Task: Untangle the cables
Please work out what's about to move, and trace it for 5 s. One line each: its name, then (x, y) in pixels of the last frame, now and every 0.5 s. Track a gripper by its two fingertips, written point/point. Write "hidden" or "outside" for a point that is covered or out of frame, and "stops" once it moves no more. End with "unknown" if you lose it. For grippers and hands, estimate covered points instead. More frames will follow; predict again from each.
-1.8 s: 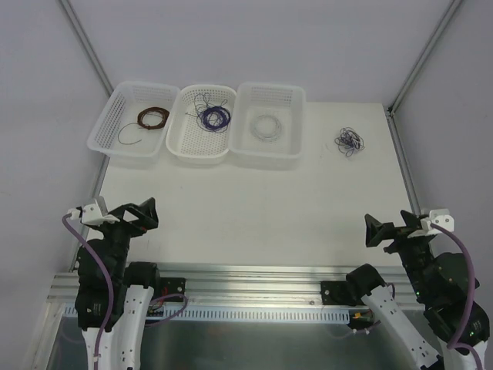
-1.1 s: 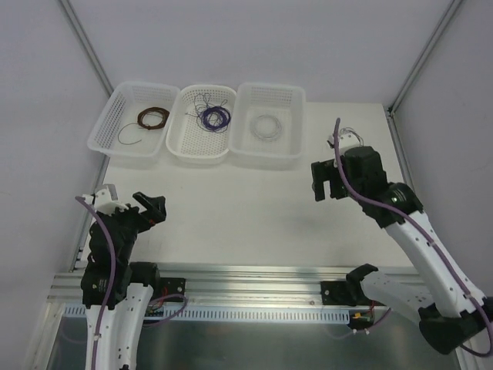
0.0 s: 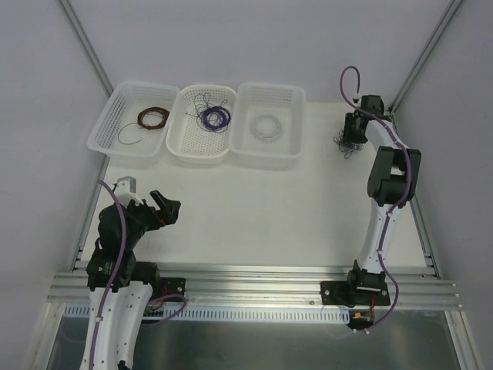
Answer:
tangled bundle of thin cables: (348, 143) (338, 161) (278, 198) (258, 235) (257, 235) (256, 235) (255, 229) (255, 224) (252, 220) (241, 209) (221, 207)
thin white cable: (348, 143) (338, 161) (278, 198) (258, 234) (258, 234) (258, 234) (257, 228) (259, 222) (263, 215) (276, 201) (306, 200)
thin white cable: (348, 143) (338, 161) (278, 198) (258, 235) (257, 235) (256, 235) (255, 229) (255, 224) (253, 220) (244, 210) (224, 208)
robot's left gripper: (154, 206)/(178, 201) (159, 206)/(183, 202) (174, 209)/(195, 206) (197, 221)/(217, 219) (219, 225)/(237, 222) (225, 229)/(240, 222) (225, 229)/(239, 222) (235, 226)/(250, 222) (244, 223)/(246, 223) (227, 210)/(228, 209) (194, 212)/(197, 210)
robot's right gripper: (344, 141)/(352, 141) (336, 159)/(337, 159) (277, 198)/(278, 197) (255, 223)/(266, 213) (265, 224)/(273, 218) (257, 229)/(264, 222) (260, 216)/(260, 216) (255, 210)/(255, 210) (260, 199)/(260, 199) (318, 176)/(318, 176) (363, 170)/(363, 170)

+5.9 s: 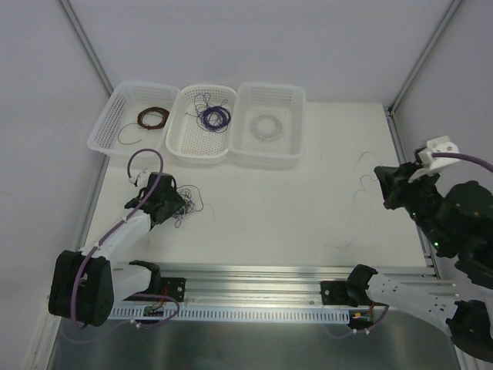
tangled bundle of thin cables: (185, 203) (186, 203) (186, 203) (186, 203) (186, 203) (186, 203) (186, 203) (186, 203) (186, 203) (190, 202) (213, 209)
thin white cable: (360, 199) (336, 209) (316, 222) (309, 227) (304, 204) (297, 167) (282, 133) (267, 131) stops
thin white cable: (189, 203) (190, 203) (190, 203) (190, 203) (190, 203) (190, 203) (190, 203) (190, 203) (190, 203) (194, 203) (217, 209)
robot's left gripper: (168, 212)/(180, 202) (166, 200)/(190, 190) (157, 202)/(183, 200) (156, 202)/(182, 200) (156, 202)/(183, 200) (156, 202)/(183, 200) (157, 202)/(183, 200) (157, 202)/(184, 200) (162, 210)/(188, 203) (172, 210)/(192, 200) (216, 215)/(217, 215)
robot's right gripper: (378, 166)/(378, 166) (326, 187)/(326, 187) (296, 226)/(309, 224) (294, 235)/(309, 229) (303, 232)/(303, 232) (293, 157)/(293, 157) (288, 110)/(288, 110) (265, 127)/(278, 123) (276, 138)/(301, 129) (273, 198)/(296, 187) (260, 210)/(280, 201)

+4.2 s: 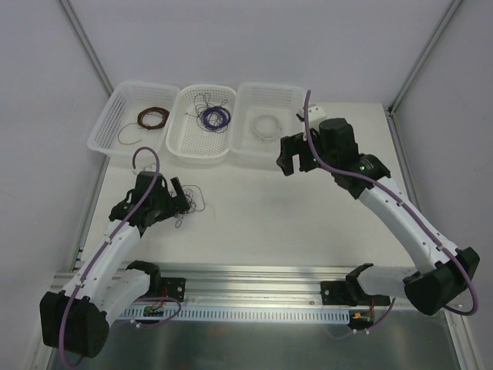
tangled bundle of thin cables: (186, 203) (193, 202) (226, 213) (230, 220) (233, 226) (233, 228) (233, 228) (233, 228) (237, 225) (224, 219) (217, 217)
thin white cable: (190, 203) (197, 202) (230, 214) (234, 220) (237, 225) (238, 226) (238, 227) (238, 227) (241, 224) (228, 219) (221, 217)
robot's left gripper: (164, 214)/(189, 203) (186, 210)/(197, 205) (223, 221)/(224, 221) (227, 229)/(228, 229) (228, 234)/(229, 233) (228, 237)/(228, 237) (228, 236)/(228, 236) (228, 236)/(228, 236) (226, 235)/(227, 235) (224, 216)/(225, 216) (206, 223)/(207, 223)
robot's right gripper: (278, 160)/(303, 150) (266, 208)/(288, 196) (256, 209)/(272, 203) (248, 217)/(252, 215) (237, 212)/(240, 210) (234, 208)/(237, 207) (240, 215)/(244, 213) (238, 215)/(241, 214) (246, 206)/(246, 206) (286, 180)/(286, 180) (301, 171)/(303, 171)

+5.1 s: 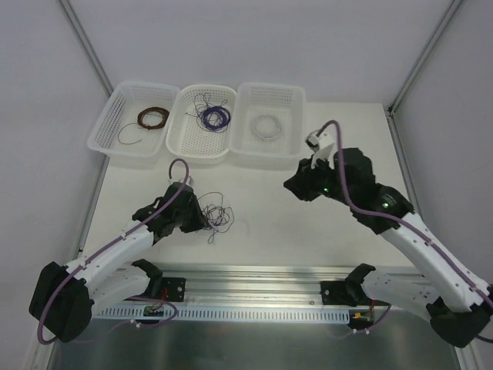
tangled bundle of thin cables: (216, 217) (232, 230) (236, 234) (235, 233) (245, 218) stops
thin white cable: (220, 217) (236, 229) (240, 231) (239, 230) (248, 200) (254, 190) (277, 160) (289, 147) (283, 122) (268, 126) (266, 129)
robot's left gripper: (207, 224)/(208, 224) (222, 235)/(222, 235) (225, 239)/(226, 239) (224, 238)/(226, 239) (213, 228)/(232, 228) (219, 210)/(238, 210) (229, 210)/(249, 208) (206, 202)/(230, 195) (176, 193)/(202, 190) (167, 203)/(195, 202) (172, 204)/(199, 205)
robot's right gripper: (284, 183)/(288, 181) (246, 206)/(254, 202) (240, 208)/(250, 199) (242, 208)/(242, 208) (250, 179)/(250, 179) (255, 169)/(255, 169) (294, 128)/(294, 128) (300, 129)/(300, 129) (296, 89)/(296, 89) (276, 89)/(286, 86) (276, 133)/(299, 129)

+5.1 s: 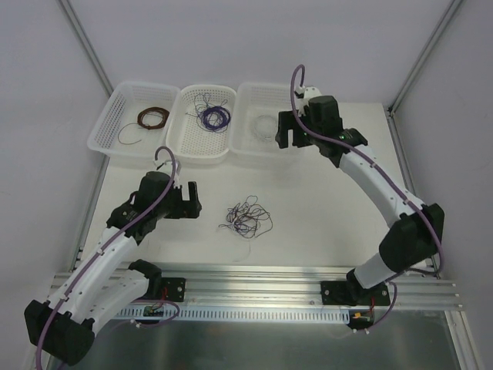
tangled bundle of thin cables: (247, 218) (247, 218) (247, 218) (247, 218) (248, 218) (219, 210) (192, 195) (232, 208) (224, 225) (217, 225) (229, 215)
robot's left gripper: (174, 205)/(200, 206) (186, 210)/(210, 212) (206, 223)/(226, 227) (214, 229)/(224, 231) (220, 223)/(220, 224) (204, 185)/(205, 185) (184, 156)/(185, 156) (223, 169)/(224, 170) (242, 183)/(242, 183) (236, 177)/(236, 177) (226, 168)/(227, 168)
robot's right gripper: (277, 138)/(300, 133) (261, 209)/(277, 204) (251, 216)/(265, 213) (250, 217)/(264, 215) (248, 221)/(259, 219) (256, 222)/(256, 222) (277, 210)/(281, 210) (240, 205)/(257, 195) (225, 214)/(239, 205) (215, 222)/(225, 215) (225, 214)/(225, 214)

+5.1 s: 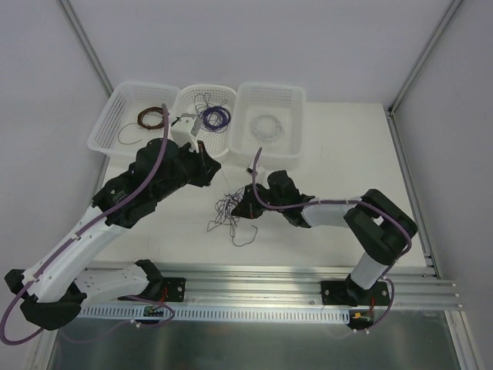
tangled bundle of thin cables: (232, 213) (277, 198) (309, 191) (313, 195) (304, 211) (297, 220) (297, 220) (295, 216) (304, 206) (290, 214) (280, 221)
robot's left gripper: (219, 163)/(220, 163) (155, 138)/(155, 138) (149, 181)/(150, 181) (143, 198)/(143, 198) (161, 204)/(179, 195) (204, 211)/(222, 208) (255, 202)/(275, 202) (273, 208)/(277, 207) (259, 210)/(260, 210) (238, 201)/(243, 200) (252, 205)/(263, 210)
robot's right gripper: (232, 212)/(232, 212) (288, 201)/(288, 201) (327, 194)/(327, 194) (339, 190)/(339, 190) (298, 211)/(305, 209) (300, 213)/(313, 210) (305, 216)/(316, 215) (305, 216)/(305, 216) (317, 195)/(317, 195) (305, 203)/(305, 203) (290, 210)/(290, 210)

